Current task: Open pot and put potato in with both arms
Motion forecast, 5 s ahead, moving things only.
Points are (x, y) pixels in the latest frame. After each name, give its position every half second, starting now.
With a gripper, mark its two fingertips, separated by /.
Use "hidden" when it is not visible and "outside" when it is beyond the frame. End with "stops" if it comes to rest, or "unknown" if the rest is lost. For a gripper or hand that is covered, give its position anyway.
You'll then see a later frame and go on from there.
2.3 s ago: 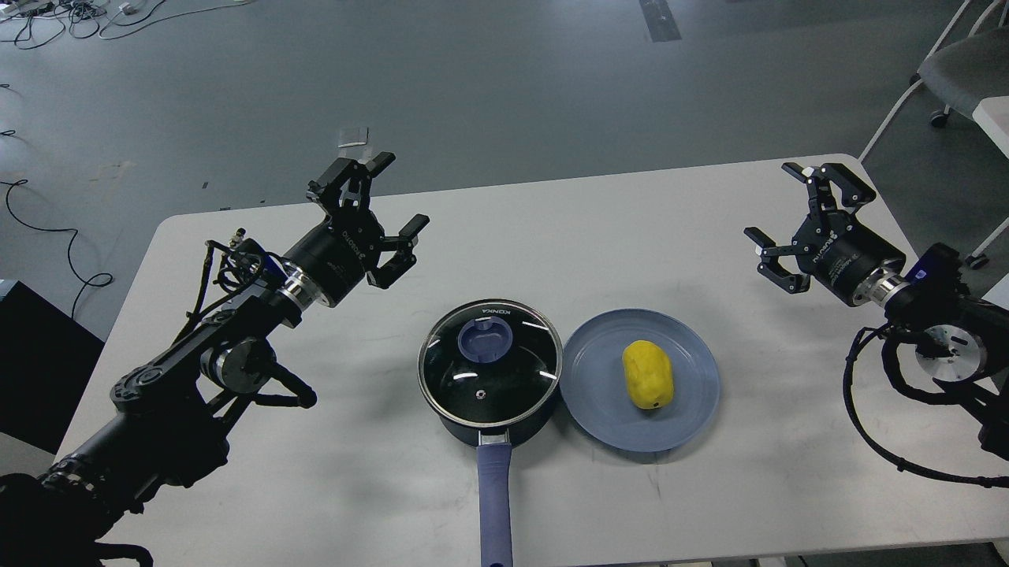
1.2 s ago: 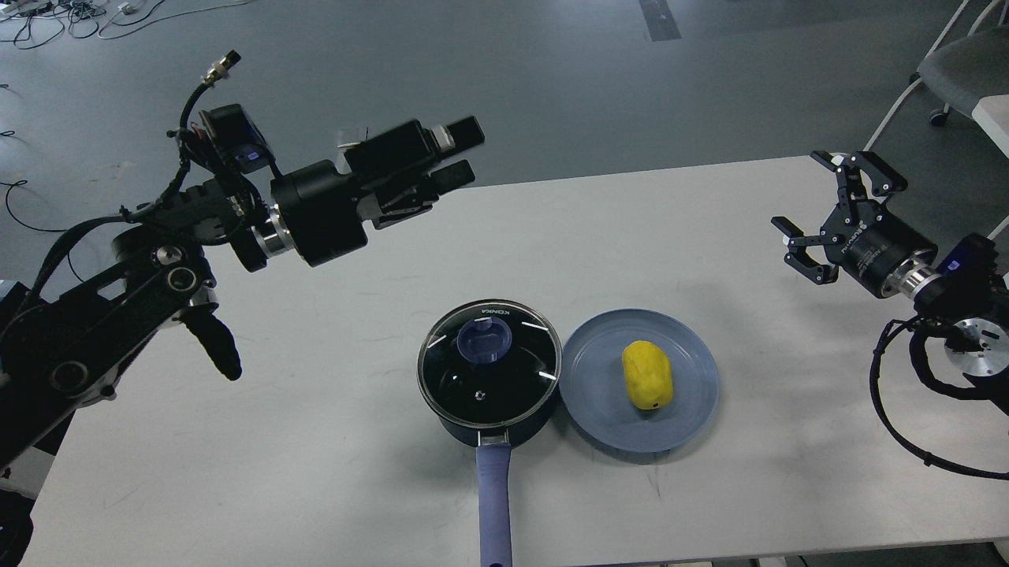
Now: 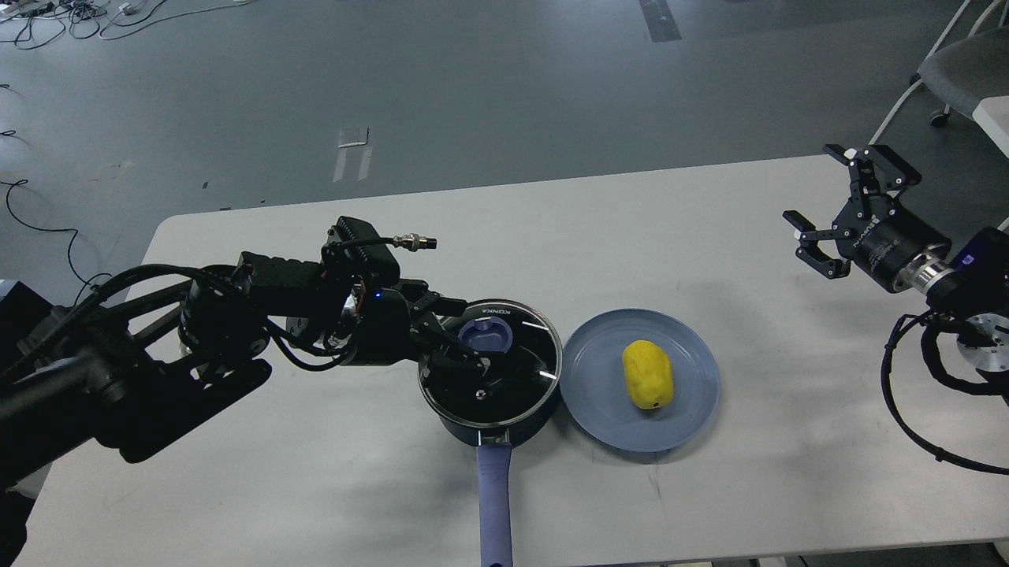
glass lid with blue knob: (490, 362) (490, 362) (490, 362) (490, 361) (469, 340) (372, 312) (308, 354) (282, 391) (296, 400) (309, 396) (314, 397)
robot's left gripper: (506, 359)/(471, 311) (507, 367)/(474, 320) (509, 366)/(478, 322) (509, 355)/(494, 334) (508, 343)/(495, 322) (388, 298)/(372, 280) (318, 344)/(299, 330) (287, 382)/(268, 371) (307, 382)/(287, 370) (326, 380)/(300, 365) (331, 384)/(289, 362)

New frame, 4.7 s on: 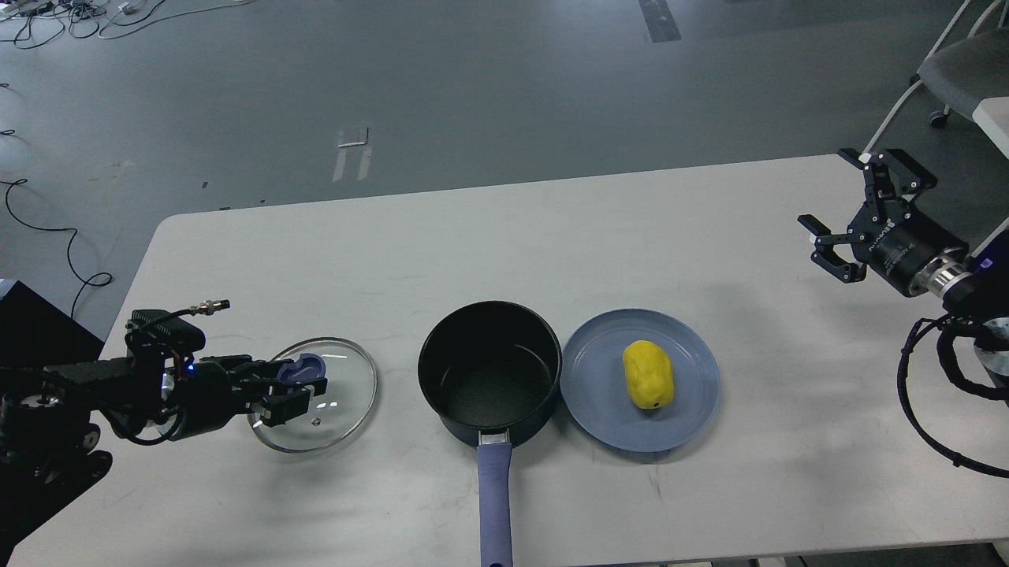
yellow potato: (648, 375) (648, 375) (648, 375) (648, 375) (648, 375) (648, 375) (648, 375) (648, 376) (639, 382) (640, 324) (576, 287)
robot's left gripper: (329, 381)/(295, 364) (329, 379)/(286, 359) (317, 197)/(299, 227) (349, 178)/(337, 212) (371, 163)/(361, 198) (374, 159)/(364, 194) (372, 158)/(362, 193) (370, 158)/(360, 193) (368, 158)/(358, 193) (366, 158)/(356, 193) (358, 153)/(349, 189)
robot's right gripper: (847, 150)/(807, 211) (856, 148)/(815, 209) (855, 114)/(817, 181) (711, 130)/(738, 168) (616, 279)/(665, 269) (644, 354)/(690, 328) (633, 369)/(678, 341) (627, 385)/(669, 358) (627, 380)/(644, 368) (632, 332)/(647, 323) (562, 270)/(579, 264)

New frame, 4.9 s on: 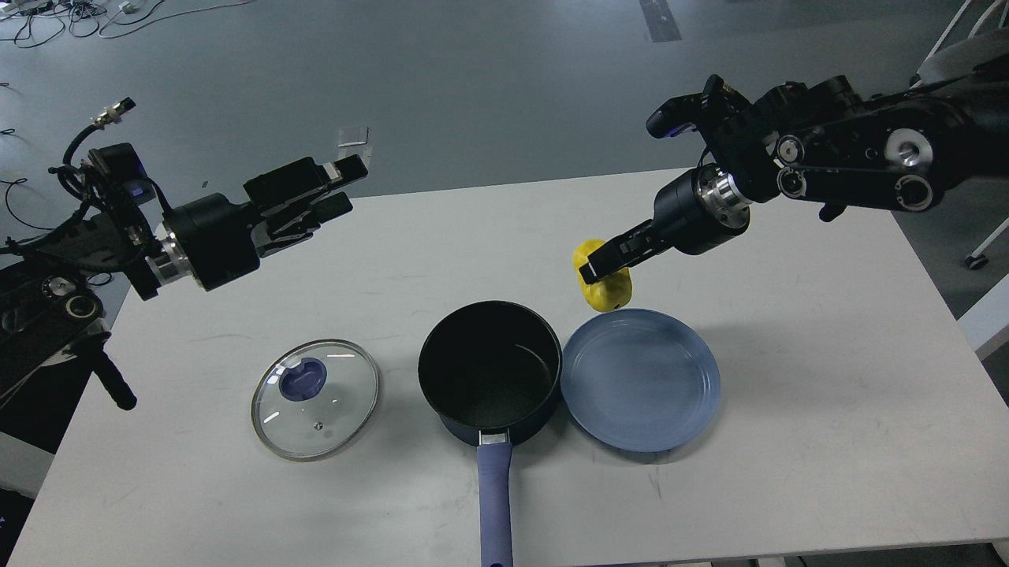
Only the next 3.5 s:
yellow potato: (602, 276) (511, 313) (492, 344) (494, 351) (494, 347) (503, 351) (503, 368) (491, 367)
robot's left gripper: (360, 154)/(350, 189) (352, 152)/(343, 188) (345, 151)/(336, 187) (343, 148)/(334, 185) (340, 148)/(331, 184) (341, 147)/(332, 183) (353, 147)/(348, 187) (326, 102)/(361, 163)
robot's right gripper: (593, 271)/(610, 264) (501, 308)/(518, 298) (471, 357)/(488, 347) (486, 344)/(505, 334) (478, 352)/(524, 328) (476, 282)/(527, 266) (639, 51)/(663, 105) (761, 60)/(724, 130)

